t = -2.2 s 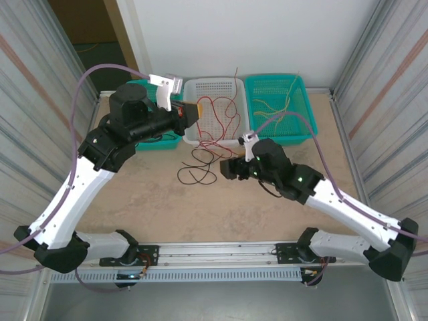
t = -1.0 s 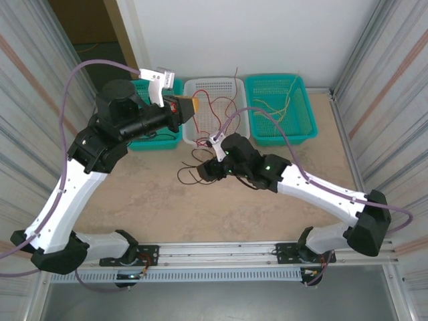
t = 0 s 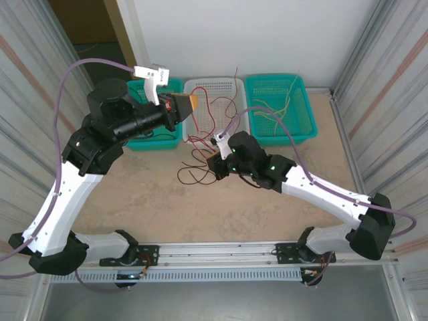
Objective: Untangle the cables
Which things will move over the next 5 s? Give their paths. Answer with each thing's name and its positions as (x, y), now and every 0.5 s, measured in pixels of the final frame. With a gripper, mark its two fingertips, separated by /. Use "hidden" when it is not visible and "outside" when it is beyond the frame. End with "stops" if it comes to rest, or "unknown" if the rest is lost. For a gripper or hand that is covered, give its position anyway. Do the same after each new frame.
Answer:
red cable: (204, 120) (207, 114) (207, 112) (205, 108) (214, 104) (205, 106) (212, 102) (222, 98) (215, 120) stops
red cable: (205, 148) (215, 149) (211, 145) (207, 143) (217, 174) (226, 175) (232, 162) (238, 155) (234, 148) (216, 145) (205, 143)
robot's left gripper: (196, 99)/(197, 99) (196, 89)/(197, 89) (198, 87)/(198, 87) (194, 84)/(194, 84) (189, 54)/(189, 54) (203, 64)/(203, 64) (211, 53)/(212, 53) (206, 82)/(220, 76) (195, 100)/(207, 106) (190, 145)/(200, 152) (189, 147)/(198, 153)
robot's right gripper: (207, 160)/(208, 159) (212, 171)/(218, 166) (208, 154)/(223, 144) (208, 149)/(208, 149) (231, 187)/(232, 187) (242, 170)/(242, 170) (250, 158)/(250, 158) (255, 154)/(256, 154) (244, 143)/(244, 143) (225, 134)/(225, 134) (219, 129)/(219, 129)

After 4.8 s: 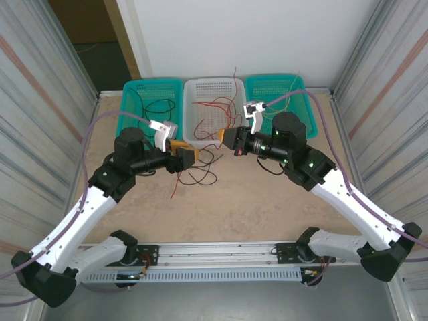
red cable: (205, 144) (205, 140) (209, 137) (219, 143) (217, 134) (213, 97) (211, 116) (206, 114) stops
black cable: (198, 173) (198, 173) (198, 173) (198, 173) (198, 173) (198, 173) (198, 173) (198, 173) (198, 173) (197, 175) (191, 186)
robot's left gripper: (189, 147)/(198, 153) (190, 147)/(199, 153) (196, 153)/(198, 154) (209, 163)/(209, 164) (210, 151)/(210, 151) (203, 92)/(204, 92) (194, 96)/(209, 93) (171, 114)/(186, 112) (154, 170)/(168, 167) (156, 173)/(169, 170) (158, 174)/(171, 170)
robot's right gripper: (219, 132)/(220, 132) (217, 127)/(218, 127) (223, 120)/(223, 120) (235, 113)/(236, 113) (239, 123)/(245, 125) (259, 131)/(270, 136) (259, 137)/(270, 141) (224, 153)/(236, 153) (208, 173)/(219, 170) (212, 180)/(218, 178) (211, 187)/(212, 187)

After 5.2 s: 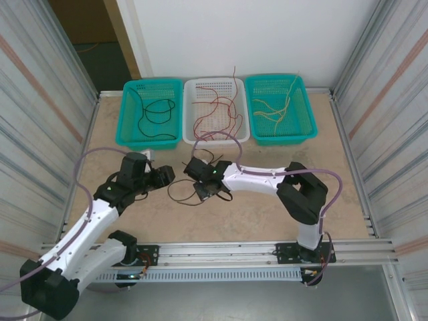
black cable: (202, 163) (201, 165) (198, 166) (195, 168) (193, 167) (194, 164) (195, 162) (197, 160) (199, 159) (223, 164) (233, 160)
robot's left gripper: (161, 176)/(173, 173) (151, 178)/(163, 173) (147, 182)/(159, 177) (148, 182)/(158, 177) (156, 169)/(167, 165) (174, 164)/(185, 163) (180, 166)/(190, 165) (186, 165)/(190, 164) (188, 165)/(189, 165) (206, 187)/(207, 187) (221, 186)/(222, 186)
robot's right gripper: (206, 188)/(207, 188) (183, 170)/(194, 164) (181, 167)/(190, 162) (182, 162)/(183, 161) (179, 158)/(180, 157) (191, 141)/(192, 141) (190, 138)/(191, 138) (191, 136)/(191, 136) (202, 126)/(203, 126) (251, 103)/(252, 103) (256, 104)/(257, 105)

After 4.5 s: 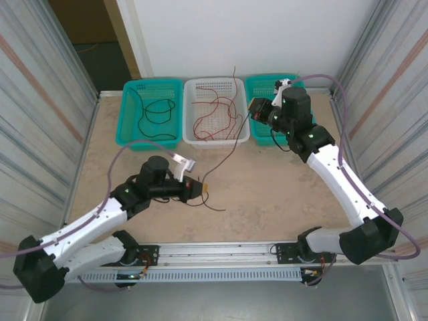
black cable: (223, 164) (233, 160) (174, 131) (154, 111) (158, 118) stops
black cable: (189, 193) (189, 193) (189, 193) (189, 193) (189, 193) (189, 193) (189, 192) (188, 188) (181, 162) (186, 155) (188, 151)
robot's left gripper: (207, 188)/(207, 188) (221, 185)/(221, 186) (162, 121)/(162, 121) (143, 88)/(143, 88) (139, 111)/(148, 103) (155, 161)/(164, 157) (156, 176)/(164, 172) (157, 175)/(165, 171) (181, 171)/(189, 171) (197, 170)/(205, 171) (201, 168)/(208, 170)
robot's right gripper: (252, 103)/(252, 103) (256, 104)/(258, 105) (258, 122)/(270, 127) (228, 148)/(240, 149) (205, 155)/(218, 153) (197, 183)/(208, 179) (203, 192)/(211, 190) (207, 191)/(207, 190) (198, 162)/(198, 162) (201, 152)/(201, 152) (202, 149)/(202, 149)

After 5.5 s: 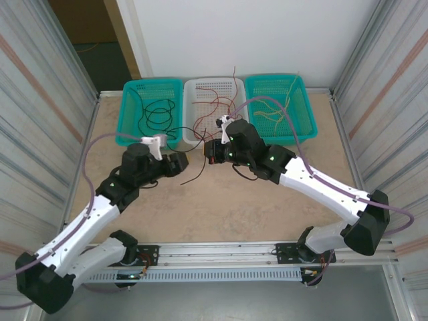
black cable: (187, 149) (185, 147) (181, 147) (181, 148) (194, 150) (199, 160) (195, 164) (176, 140) (156, 117) (159, 123) (160, 123)
robot's left gripper: (180, 159)/(189, 157) (179, 159)/(187, 156) (173, 156)/(182, 152) (174, 150)/(178, 148) (184, 161)/(185, 161) (187, 173)/(188, 174) (177, 163)/(178, 163) (145, 116)/(146, 115) (138, 89)/(138, 89) (138, 123)/(147, 113) (104, 134)/(126, 123)
robot's right gripper: (205, 147)/(205, 147) (203, 145)/(203, 145) (199, 146)/(199, 146) (198, 146)/(199, 146) (213, 141)/(214, 141) (227, 143)/(227, 143) (231, 138)/(244, 135) (238, 136)/(252, 134) (243, 141)/(257, 140) (245, 140)/(259, 139) (253, 135)/(276, 136)

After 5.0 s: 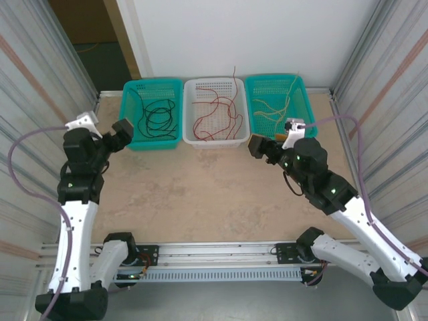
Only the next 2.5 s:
robot's left gripper: (104, 134)/(126, 123) (104, 167)/(127, 159) (117, 154)/(140, 150) (128, 153)/(150, 152) stops
robot's right gripper: (253, 135)/(275, 136) (286, 152)/(309, 162) (311, 153)/(332, 167) (294, 152)/(316, 159) (291, 148)/(313, 153) (290, 148)/(313, 153)

